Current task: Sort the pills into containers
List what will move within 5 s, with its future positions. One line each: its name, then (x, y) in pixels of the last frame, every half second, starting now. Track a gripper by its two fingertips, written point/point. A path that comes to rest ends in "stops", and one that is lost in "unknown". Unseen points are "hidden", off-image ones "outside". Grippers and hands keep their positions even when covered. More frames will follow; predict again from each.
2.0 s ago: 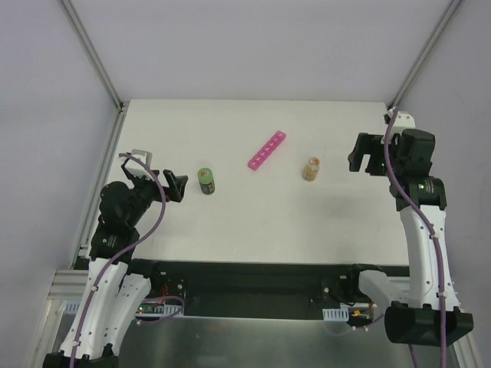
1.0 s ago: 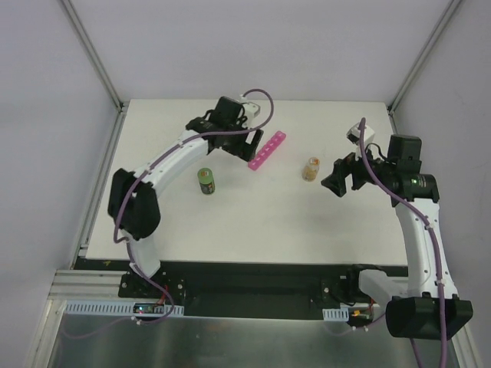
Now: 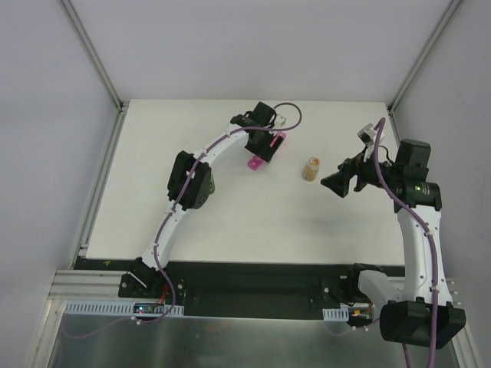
pink pill organizer: (267, 150) (267, 151) (267, 152) (268, 154) (267, 158) (263, 177) (259, 195) (257, 209) stops
robot's left gripper: (257, 152)/(270, 161) (258, 155)/(270, 163) (256, 156)/(266, 163) (260, 159)/(266, 164) (253, 169)/(258, 176) (241, 205)/(244, 214) (239, 212)/(242, 221) stops
robot's right gripper: (321, 180)/(338, 167) (323, 180)/(339, 167) (324, 180)/(340, 167) (325, 182)/(341, 168) (325, 187)/(328, 156) (293, 203)/(284, 171) (291, 214)/(282, 186) (288, 211)/(281, 185) (286, 206)/(280, 185) stops

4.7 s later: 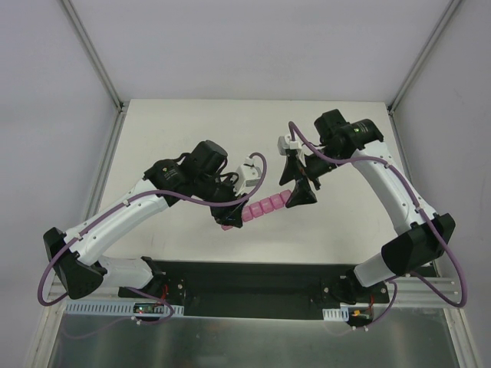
pink pill organizer: (257, 210) (255, 207) (253, 205) (255, 208) (256, 211) (260, 218) (263, 225) (265, 228) (264, 225) stops
robot's left gripper: (241, 215)/(244, 224) (241, 215)/(243, 224) (237, 212)/(240, 221) (232, 207)/(236, 217) (234, 209)/(236, 220) (241, 220)/(243, 231) (247, 229)/(249, 240) (248, 229)/(249, 240) (247, 228)/(249, 239) (244, 224)/(246, 234) (245, 224)/(247, 235)
robot's right gripper: (286, 206)/(280, 185) (284, 202)/(281, 191) (279, 196)/(276, 186) (275, 195)/(273, 187) (276, 197)/(277, 192) (286, 195)/(286, 177) (291, 220)/(284, 198) (290, 215)/(286, 197) (286, 201)/(285, 190) (286, 203)/(286, 193) (284, 197)/(283, 185)

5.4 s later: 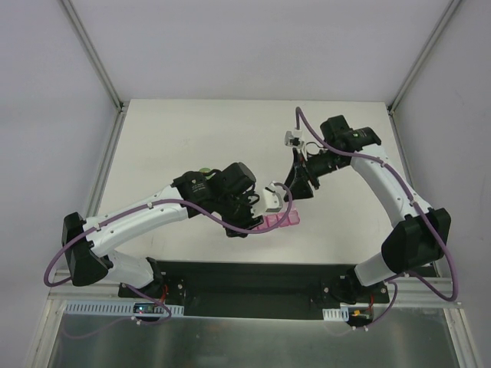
pink pill organizer: (264, 223) (263, 218) (257, 193) (257, 178) stops
clear bottle of yellow pills: hidden hidden (311, 169) (311, 169) (311, 169) (311, 169) (311, 169) (311, 169) (310, 169) (308, 174) (302, 186)
robot's left gripper: (245, 225)/(247, 235) (246, 225)/(248, 236) (243, 193)/(248, 201) (244, 183)/(249, 190) (241, 174)/(254, 188) (224, 150)/(247, 164) (217, 172)/(239, 186) (218, 176)/(238, 190) (218, 178)/(238, 193) (251, 188)/(263, 216) (280, 181)/(288, 213)
robot's right gripper: (284, 199)/(283, 188) (286, 198)/(287, 188) (311, 177)/(319, 159) (315, 192)/(326, 175) (315, 191)/(327, 176) (310, 179)/(327, 172) (304, 159)/(322, 151) (305, 170)/(321, 162) (309, 165)/(316, 162) (305, 168)/(312, 162) (303, 203)/(306, 194)

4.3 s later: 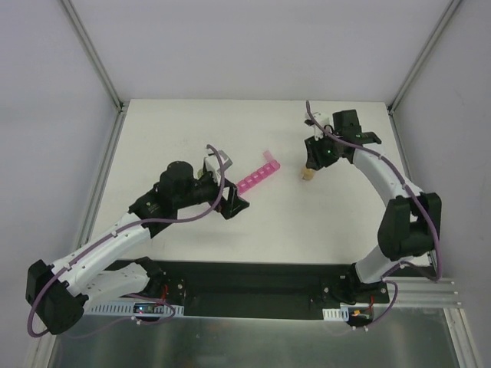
clear bottle of yellow pills: (310, 169) (304, 182) (298, 194) (293, 205) (292, 202) (291, 204) (289, 210) (288, 213) (288, 217) (288, 220) (285, 214)
clear bottle cap with orange label: hidden hidden hidden (303, 197) (301, 193) (300, 195) (297, 201) (295, 204) (295, 208) (295, 213) (294, 209)
robot's left gripper: (233, 183)/(250, 203) (268, 179)/(278, 210) (293, 188)/(299, 221) (291, 188)/(298, 214) (292, 192)/(299, 218) (293, 200)/(297, 214) (289, 210)/(292, 224) (289, 210)/(292, 224) (289, 215)/(292, 229) (291, 224)/(289, 237) (284, 210)/(286, 224)
robot's right gripper: (308, 165)/(315, 161) (304, 197)/(307, 188) (299, 205)/(302, 196) (299, 203)/(302, 193) (297, 200)/(301, 191) (296, 202)/(299, 193) (293, 206)/(301, 186) (290, 214)/(296, 199) (292, 214)/(294, 206) (302, 236)/(292, 206) (289, 213)/(291, 186)

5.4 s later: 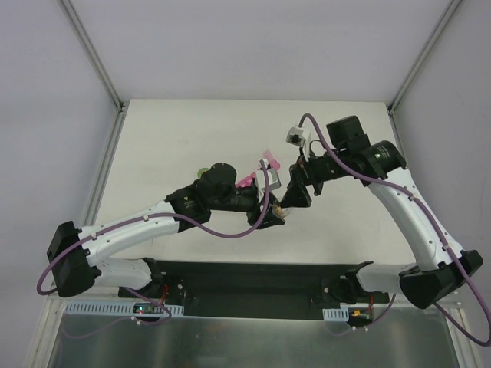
clear bottle cap with orange label: hidden hidden (294, 208) (293, 206) (291, 202) (295, 209) (294, 206) hidden (291, 198) (292, 198) (297, 205)
robot's left gripper: (282, 206)/(286, 220) (283, 206)/(286, 220) (288, 216)/(288, 230) (286, 214)/(287, 229) (284, 210)/(286, 224) (288, 217)/(288, 232) (288, 215)/(289, 229) (285, 206)/(288, 219) (284, 204)/(288, 218) (285, 205)/(288, 219) (290, 214)/(290, 228)
robot's right gripper: (280, 205)/(287, 188) (286, 205)/(287, 197) (296, 230)/(284, 200) (290, 220)/(285, 190) (285, 212)/(286, 202) (294, 224)/(288, 209) (292, 228)/(284, 196) (282, 211)/(286, 194) (285, 204)/(288, 194) (288, 204)/(289, 196) (294, 217)/(289, 203)

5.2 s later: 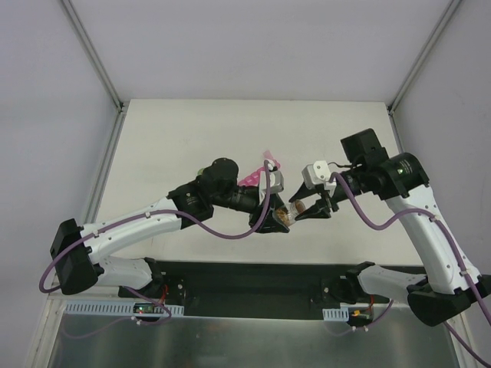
clear bottle of yellow pills: (289, 213) (290, 213) (291, 212) (291, 212) (282, 217) (268, 217) (263, 215) (262, 215) (261, 215) (261, 211) (262, 203)
clear bottle cap with orange label: (298, 207) (300, 206) (300, 207) (301, 205) (305, 194) hidden hidden hidden hidden (341, 176) (341, 176)
robot's left gripper: (290, 214)/(290, 228) (292, 211)/(292, 225) (292, 220)/(290, 232) (291, 218)/(288, 230) (284, 224)/(281, 235) (269, 219)/(269, 232) (265, 214)/(266, 228) (263, 215)/(264, 229) (263, 215)/(264, 229) (263, 212)/(265, 227) (265, 206)/(267, 221)
robot's right gripper: (294, 216)/(290, 203) (297, 214)/(292, 200) (296, 219)/(290, 206) (297, 217)/(291, 203) (297, 203)/(291, 189) (314, 191)/(317, 182) (322, 184)/(328, 180) (324, 176)/(331, 175) (333, 175)/(341, 173) (335, 178)/(345, 174) (337, 171)/(350, 166)

